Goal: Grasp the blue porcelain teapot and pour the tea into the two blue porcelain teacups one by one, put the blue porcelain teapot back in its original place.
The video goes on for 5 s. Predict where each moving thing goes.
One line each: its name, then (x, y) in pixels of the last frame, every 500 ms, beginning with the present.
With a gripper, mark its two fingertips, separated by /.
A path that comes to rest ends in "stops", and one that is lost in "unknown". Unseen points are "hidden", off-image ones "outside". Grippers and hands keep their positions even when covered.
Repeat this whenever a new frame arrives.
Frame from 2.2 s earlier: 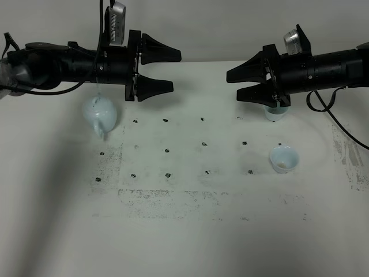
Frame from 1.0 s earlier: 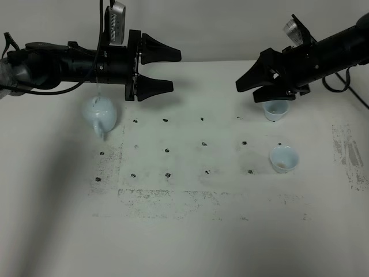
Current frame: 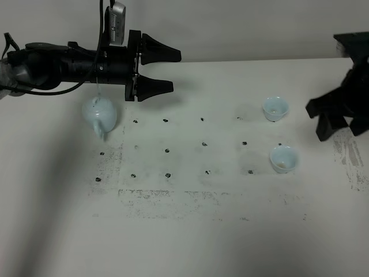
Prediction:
left gripper: (181, 56)/(173, 87) (181, 56)/(173, 87) (181, 54)/(174, 85) (177, 49)/(171, 81) (166, 45)/(160, 76) (146, 43)/(134, 71) (127, 50)/(102, 69) (92, 56)/(56, 67) (68, 72)/(25, 77) (70, 78)/(24, 79) (82, 83)/(34, 80)

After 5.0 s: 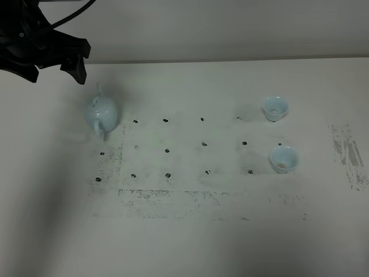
left gripper: (82, 83)/(35, 80) (77, 128)/(31, 123) (93, 131)/(51, 128) (104, 129)/(64, 126) (108, 125)/(69, 122) (110, 124)/(72, 121) (119, 130)/(84, 126) (115, 133)/(82, 127) (112, 128)/(79, 123) (108, 126)/(73, 123) (113, 129)/(79, 127)

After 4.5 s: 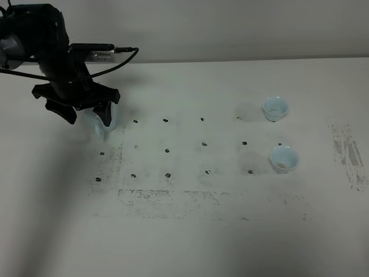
left gripper: (108, 126)/(73, 123) (113, 129)/(79, 127) (117, 132)/(84, 130) (115, 131)/(85, 130) (111, 131)/(86, 130) (108, 134)/(88, 132) (107, 135)/(88, 134) (106, 134)/(88, 133) (102, 133)/(89, 133) (99, 133)/(90, 132) (96, 132)/(89, 132)

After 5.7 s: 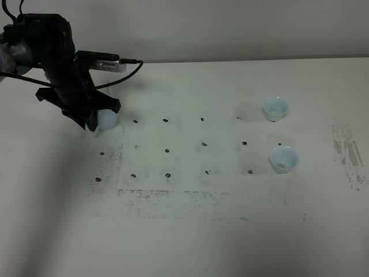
blue porcelain teapot: (103, 113) (109, 120) (110, 119) (129, 99) (152, 93) (179, 101) (196, 96) (205, 103) (218, 102) (230, 81) (237, 79)
left gripper: (93, 130)/(86, 129) (95, 137)/(88, 135) (95, 136)/(88, 134) (113, 116)/(106, 113) (133, 110)/(128, 107) (157, 117)/(152, 114) (172, 109)/(168, 105) (180, 115)/(177, 111) (191, 113)/(189, 108) (202, 91)/(200, 86) (209, 87)/(207, 82)

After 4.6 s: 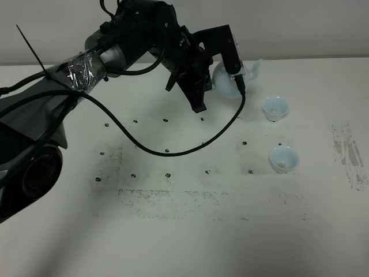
blue porcelain teapot: (231, 78) (238, 79) (240, 76) (249, 85) (246, 85) (244, 83) (243, 82) (242, 82) (243, 85) stops
left gripper: (203, 88)/(201, 83) (209, 87)/(208, 82) (213, 83)/(212, 78) (222, 91)/(221, 87) (219, 88)/(219, 84) (218, 86)/(218, 81) (217, 84)/(217, 79) (217, 82)/(217, 77) (218, 82)/(219, 78) stops

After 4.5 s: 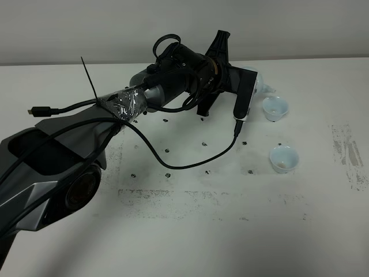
blue porcelain teapot: (246, 85) (246, 85) (245, 86) (244, 86) (244, 86) (246, 83) (248, 80) (247, 79) (239, 70) (247, 71) (246, 78)
left gripper: (221, 81)/(223, 77) (221, 83)/(222, 78) (220, 84)/(220, 79) (219, 85)/(219, 80) (219, 85)/(219, 80) (221, 83)/(221, 78) (223, 80)/(223, 76) (221, 79)/(221, 74) (213, 71)/(213, 66) (221, 71)/(221, 67) (221, 74)/(222, 69)

